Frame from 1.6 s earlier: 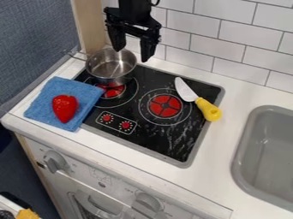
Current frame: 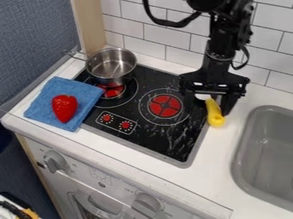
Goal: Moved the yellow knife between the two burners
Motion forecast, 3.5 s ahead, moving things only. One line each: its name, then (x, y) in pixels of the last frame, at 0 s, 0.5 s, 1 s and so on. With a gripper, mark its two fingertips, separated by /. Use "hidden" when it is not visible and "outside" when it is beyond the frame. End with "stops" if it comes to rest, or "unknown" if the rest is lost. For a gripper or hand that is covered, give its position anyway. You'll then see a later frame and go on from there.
yellow-handled toy knife: (208, 101) (210, 98) (212, 96) (213, 93) (214, 76) (168, 94) (137, 108) (133, 114)
black robot gripper: (188, 110)/(225, 116) (192, 110)/(228, 114) (193, 119)/(226, 123) (197, 115)/(219, 119) (194, 93)/(216, 101) (147, 107)/(170, 115) (116, 125)/(138, 134) (111, 126)/(133, 135)

